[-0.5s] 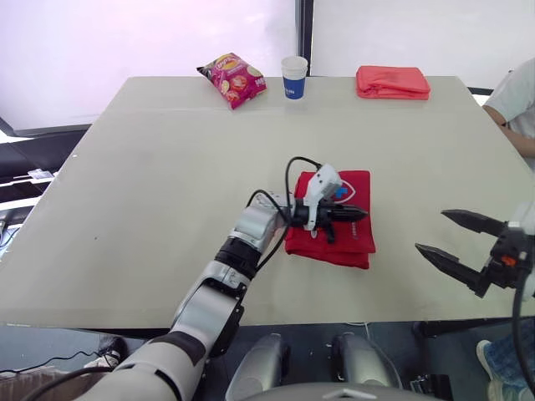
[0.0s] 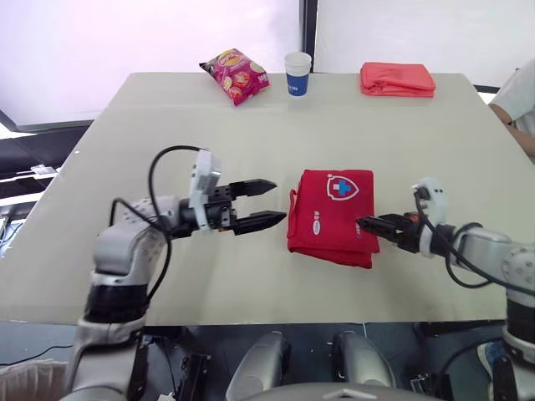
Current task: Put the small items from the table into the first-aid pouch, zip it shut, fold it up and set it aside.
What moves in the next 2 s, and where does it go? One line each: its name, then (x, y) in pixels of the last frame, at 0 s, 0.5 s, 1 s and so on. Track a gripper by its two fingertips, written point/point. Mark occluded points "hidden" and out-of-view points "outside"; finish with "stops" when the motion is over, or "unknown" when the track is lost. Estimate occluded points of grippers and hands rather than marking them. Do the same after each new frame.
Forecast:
red first-aid pouch: (334, 216) (331, 217) (457, 176) (476, 178) (476, 178)
left gripper: (278, 185)/(287, 215) (269, 197)/(283, 233) (306, 181)/(319, 217) (318, 169)/(332, 206) (295, 162)/(314, 188)
right gripper: (355, 220)/(360, 227) (350, 229)/(353, 234) (483, 187)/(485, 190) (488, 191)/(490, 195) (481, 102)/(442, 140)

